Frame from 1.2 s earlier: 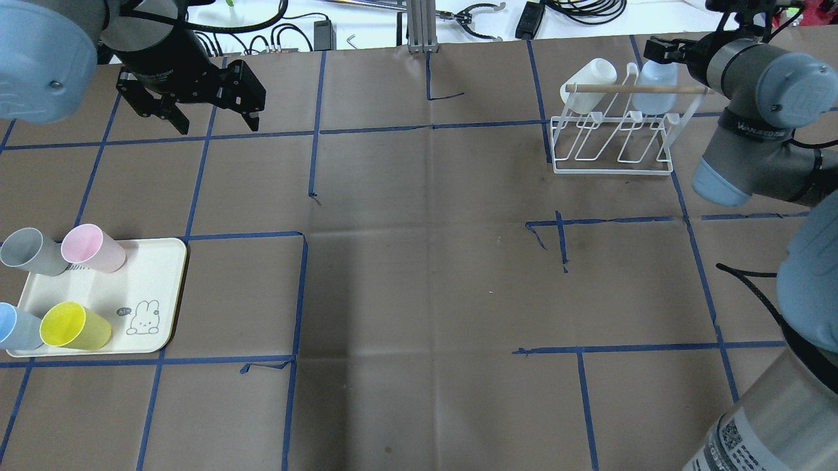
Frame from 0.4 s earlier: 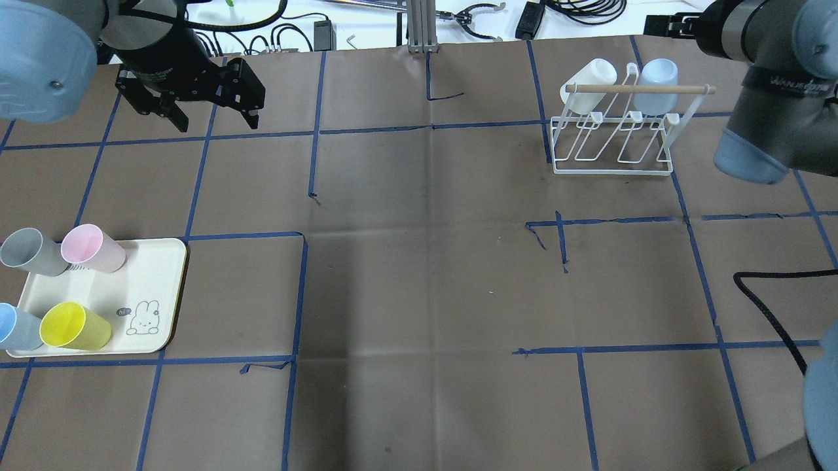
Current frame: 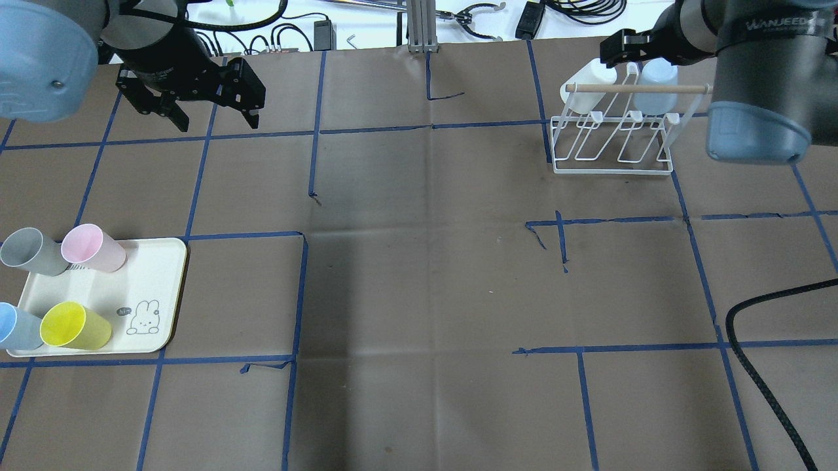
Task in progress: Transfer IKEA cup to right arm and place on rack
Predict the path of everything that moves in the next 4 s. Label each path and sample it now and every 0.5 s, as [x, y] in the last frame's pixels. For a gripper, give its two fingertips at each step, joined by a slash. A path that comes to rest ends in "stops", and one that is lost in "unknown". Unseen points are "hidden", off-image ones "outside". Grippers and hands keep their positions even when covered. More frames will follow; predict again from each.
robot's right gripper: [611, 60]/[670, 58] [569, 121]/[634, 121] [570, 151]/[642, 158] [579, 163]/[655, 170] [577, 156]/[652, 163] [575, 140]/[649, 147] stops

